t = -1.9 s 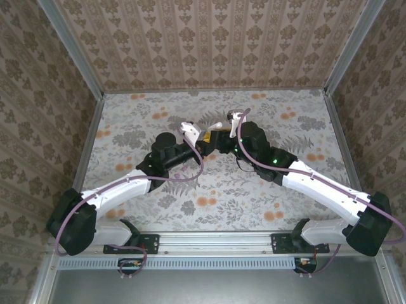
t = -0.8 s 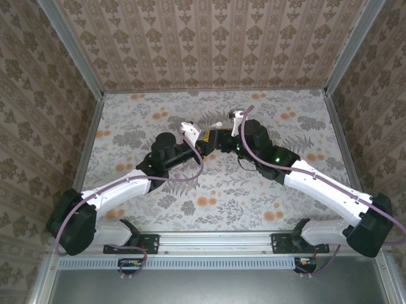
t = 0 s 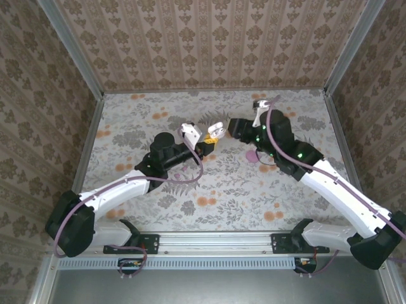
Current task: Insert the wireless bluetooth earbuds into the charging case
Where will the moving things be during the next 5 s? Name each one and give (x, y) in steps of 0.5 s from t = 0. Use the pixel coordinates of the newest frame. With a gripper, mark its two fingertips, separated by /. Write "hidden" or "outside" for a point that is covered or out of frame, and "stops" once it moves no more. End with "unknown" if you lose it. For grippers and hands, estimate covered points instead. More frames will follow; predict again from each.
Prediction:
white earbud charging case: (216, 130) (220, 140) (221, 142) (222, 144) (223, 145) (218, 143) (221, 145) (212, 151) hidden (212, 152) (212, 152)
robot's left gripper: (214, 136)/(217, 139) (217, 145)/(219, 149) (218, 146)/(220, 150) (220, 147)/(221, 151) (219, 146)/(221, 150) (215, 145)/(217, 148) (218, 147)/(221, 148) (211, 153)/(214, 153) (208, 154)/(213, 154) (199, 155)/(209, 155) (189, 134)/(200, 137)
robot's right gripper: (231, 122)/(243, 123) (231, 120)/(242, 122) (221, 130)/(231, 132) (224, 133)/(234, 135) (226, 136)/(236, 138) (249, 135)/(261, 140) (253, 137)/(265, 144) (250, 141)/(262, 147) (249, 142)/(260, 148) (248, 147)/(261, 151) (249, 153)/(263, 152)

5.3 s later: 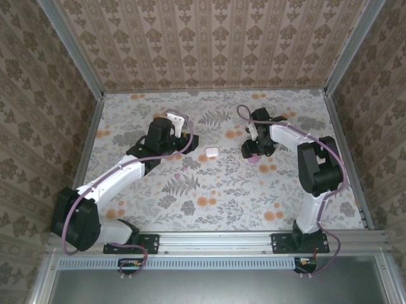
pink earbud charging case: (252, 156) (254, 156) (247, 152) (239, 146) hidden (238, 175) (238, 175) (239, 174) (234, 170) (221, 161) (212, 155)
robot's left gripper: (185, 134)/(197, 138) (187, 134)/(198, 137) (189, 134)/(200, 137) (205, 142)/(212, 149) (196, 145)/(204, 152) (191, 144)/(200, 150) (191, 144)/(200, 150) (191, 144)/(200, 151) (191, 144)/(200, 151) (197, 148)/(203, 156) (208, 155)/(210, 166)
robot's right gripper: (246, 156)/(260, 153) (248, 158)/(257, 156) (246, 155)/(254, 153) (229, 147)/(235, 146) (230, 165)/(238, 164) (232, 174)/(241, 174) (233, 174)/(245, 171) (234, 174)/(244, 171) (234, 174)/(242, 171) (218, 161)/(224, 157) (211, 162)/(215, 155)

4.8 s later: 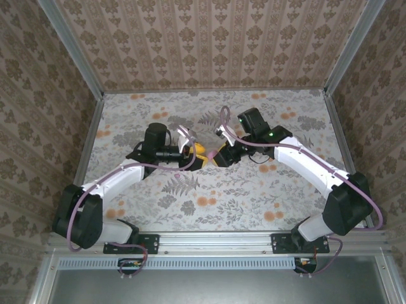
robot's left gripper: (205, 151)/(208, 161) (210, 159)/(210, 171) (212, 160)/(212, 171) (212, 157)/(213, 169) stops
robot's right gripper: (212, 161)/(217, 155) (210, 161)/(212, 154) (209, 161)/(211, 154) (211, 164)/(212, 157) (213, 166)/(214, 158) (214, 167)/(215, 159) (214, 169)/(215, 158) (216, 170)/(218, 162) (216, 168)/(217, 161) stops

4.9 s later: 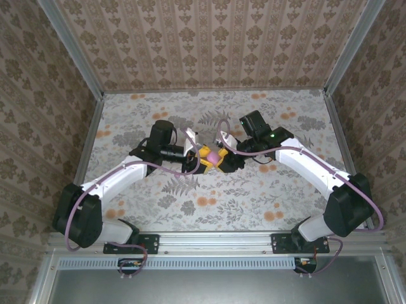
pink earbud charging case: (213, 158) (212, 152) (210, 147) (210, 141) (210, 135) (210, 133) stops
robot's left gripper: (212, 156)/(212, 166) (212, 156)/(212, 164) (208, 148)/(210, 155) (205, 138)/(209, 145) (206, 133)/(210, 141) stops
robot's right gripper: (216, 167)/(217, 159) (216, 167)/(217, 159) (221, 153)/(227, 140) (222, 136)/(231, 130) (221, 135)/(229, 131) (215, 136)/(222, 132) (216, 124)/(222, 127) (206, 123)/(209, 131) (207, 125)/(210, 132) (209, 127)/(211, 132) (211, 129)/(213, 133)

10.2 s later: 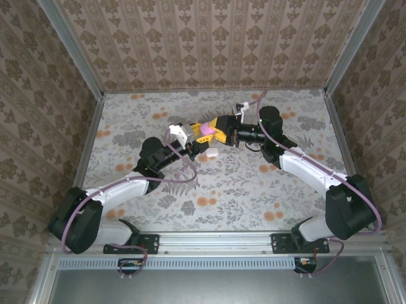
robot's right gripper: (209, 126)/(210, 132) (217, 126)/(222, 132) (220, 136)/(227, 137) (216, 136)/(223, 138) (215, 130)/(222, 132) (214, 126)/(221, 129) (212, 125)/(218, 130) (212, 128)/(215, 132) stops

